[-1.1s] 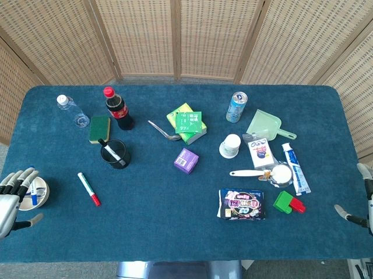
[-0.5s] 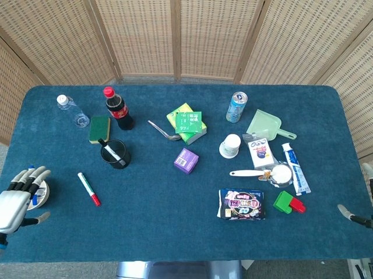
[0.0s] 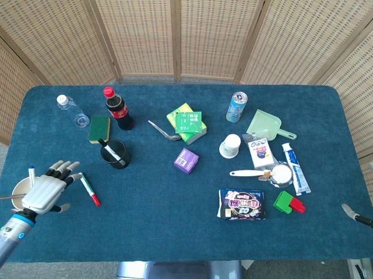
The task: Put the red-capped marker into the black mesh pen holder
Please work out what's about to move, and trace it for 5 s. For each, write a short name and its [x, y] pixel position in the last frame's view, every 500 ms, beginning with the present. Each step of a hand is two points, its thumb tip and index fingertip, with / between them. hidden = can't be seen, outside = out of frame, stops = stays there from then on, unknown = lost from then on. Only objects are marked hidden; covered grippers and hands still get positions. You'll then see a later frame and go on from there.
red-capped marker: [89, 189] [89, 189] [89, 189] [89, 189] [87, 191] [90, 186] [95, 179] [89, 160] [97, 155] [96, 155] [114, 153]
left robot hand: [69, 205]/[81, 176] [80, 207]/[93, 184] [86, 206]/[99, 186] [90, 205]/[103, 188] [93, 202]/[103, 190] [92, 195]/[100, 183] [90, 187]/[95, 174] [80, 170]/[82, 160] [89, 163]/[90, 154] [90, 161]/[89, 153] [96, 159]/[101, 133]

